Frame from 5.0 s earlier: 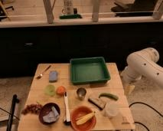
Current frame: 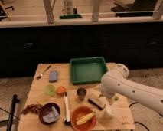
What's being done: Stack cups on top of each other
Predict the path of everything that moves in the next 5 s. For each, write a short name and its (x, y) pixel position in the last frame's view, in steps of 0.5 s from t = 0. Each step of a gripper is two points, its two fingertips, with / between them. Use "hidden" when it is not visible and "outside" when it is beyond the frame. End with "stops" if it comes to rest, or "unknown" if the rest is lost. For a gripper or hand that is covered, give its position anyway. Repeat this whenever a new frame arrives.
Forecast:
robot's right gripper: (111, 105)/(95, 90) (110, 104)/(94, 91) (109, 102)/(92, 91) (108, 100)/(90, 91) (105, 99)/(88, 91) (103, 97)/(86, 92) (102, 97)/(84, 92) (98, 96)/(81, 92) (93, 95)/(75, 93) (90, 95)/(73, 94) (88, 95)/(72, 94)

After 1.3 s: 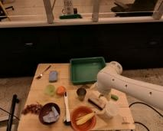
steel cup: (81, 94) (81, 94) (81, 94) (81, 94) (81, 94) (81, 94) (81, 94) (81, 94) (81, 94) (81, 93) (78, 93)
robot's right gripper: (108, 100)/(91, 91) (106, 99)/(89, 91) (104, 98)/(87, 92) (102, 97)/(85, 92) (100, 97)/(83, 93) (95, 95)/(77, 92) (91, 95)/(73, 94) (89, 95)/(72, 94) (86, 95)/(75, 94) (82, 94)/(81, 94) (81, 92)/(80, 92)

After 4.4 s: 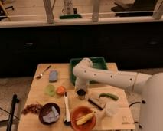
steel cup: (81, 94) (78, 93) (76, 92) (73, 91) (70, 91) (67, 90) (65, 89) (62, 88) (59, 88) (57, 87) (57, 87)
robot's right gripper: (83, 94)/(80, 94) (81, 93)/(80, 93) (79, 89)/(78, 89) (74, 85)/(73, 85) (72, 86)/(71, 86) (69, 87)/(68, 87) (62, 87)/(61, 87) (58, 87)/(57, 87) (57, 88)/(56, 88) stops

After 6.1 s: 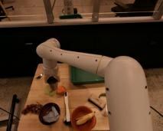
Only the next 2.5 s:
steel cup: (53, 83) (49, 82) (48, 82) (48, 82) (49, 84) (49, 86)
robot's right gripper: (52, 84)/(51, 84) (49, 83)/(48, 83) (47, 82)/(46, 82) (47, 83)/(46, 84) (51, 85)/(46, 86) (56, 85)/(40, 87)

